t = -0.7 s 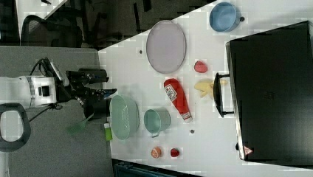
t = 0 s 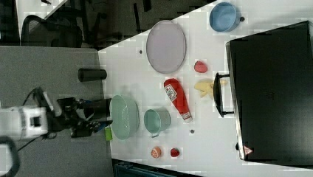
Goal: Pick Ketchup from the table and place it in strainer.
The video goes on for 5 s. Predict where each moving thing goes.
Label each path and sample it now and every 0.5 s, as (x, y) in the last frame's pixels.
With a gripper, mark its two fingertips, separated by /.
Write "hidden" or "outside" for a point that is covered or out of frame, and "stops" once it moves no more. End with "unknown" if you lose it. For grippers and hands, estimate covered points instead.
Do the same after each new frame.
red ketchup bottle: (178, 99) (178, 99) (178, 99) (178, 99) (174, 98) (153, 96) (133, 93) (118, 102) (108, 117) (112, 119) (119, 118)
black robot gripper: (97, 103)/(112, 122) (124, 99)/(136, 111) (151, 95)/(160, 99) (169, 96)/(178, 98) (175, 99)/(184, 101) (153, 97)/(163, 99) (131, 95)/(142, 96) (116, 104)/(127, 105) (105, 120)/(115, 121) (101, 121)/(114, 123) (99, 118)/(115, 122)

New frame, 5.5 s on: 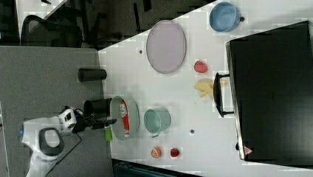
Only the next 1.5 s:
black robot gripper: (96, 116)/(116, 121) (95, 112)/(114, 122) (94, 107)/(113, 123) (93, 102)/(111, 125)

